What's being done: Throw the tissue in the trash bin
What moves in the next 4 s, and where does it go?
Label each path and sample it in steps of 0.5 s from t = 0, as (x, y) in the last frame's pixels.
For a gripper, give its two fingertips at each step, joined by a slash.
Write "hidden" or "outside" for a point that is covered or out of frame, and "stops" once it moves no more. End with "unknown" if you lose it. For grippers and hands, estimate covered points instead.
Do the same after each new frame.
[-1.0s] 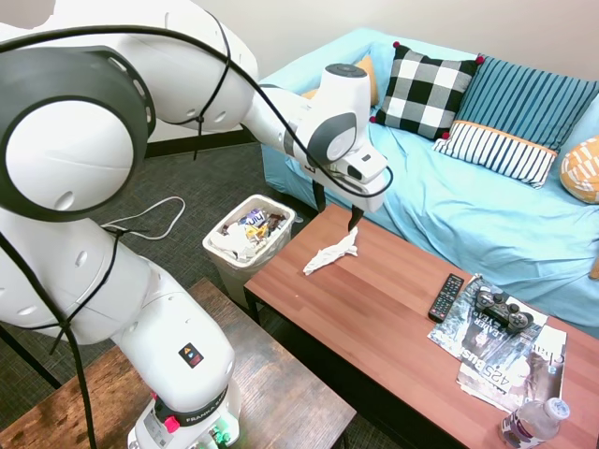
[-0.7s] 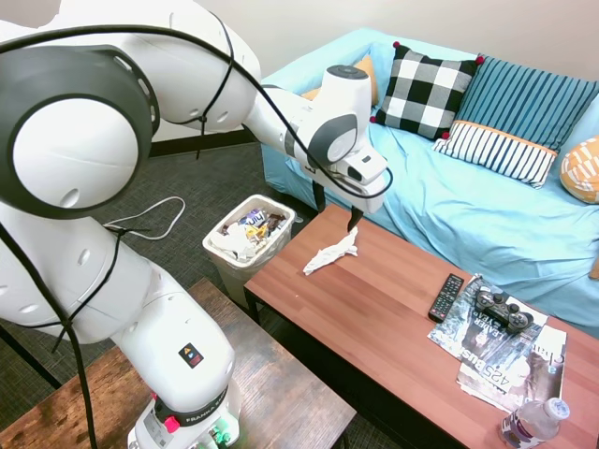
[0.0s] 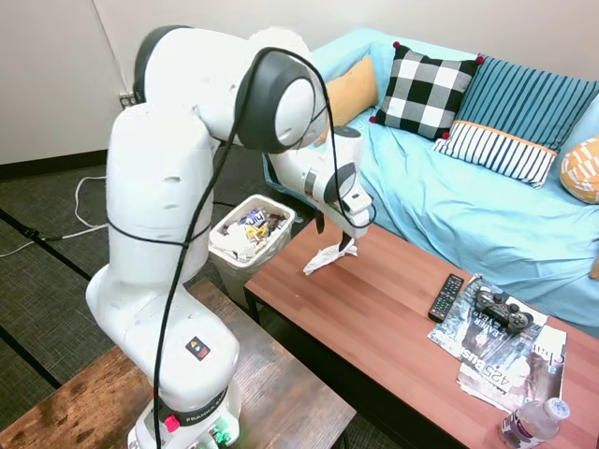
crumpled white tissue: (333, 253) (333, 253) (333, 253) (333, 253) (326, 244) (308, 228) (284, 229) (261, 230) (247, 230)
gripper: (342, 245)/(323, 228) (342, 256)/(326, 241) (344, 260)/(329, 245) (341, 257)/(332, 247) (338, 253)/(335, 250) (302, 213)/(302, 213) (257, 214)/(257, 214) (254, 218)/(254, 218) (262, 217)/(254, 215)

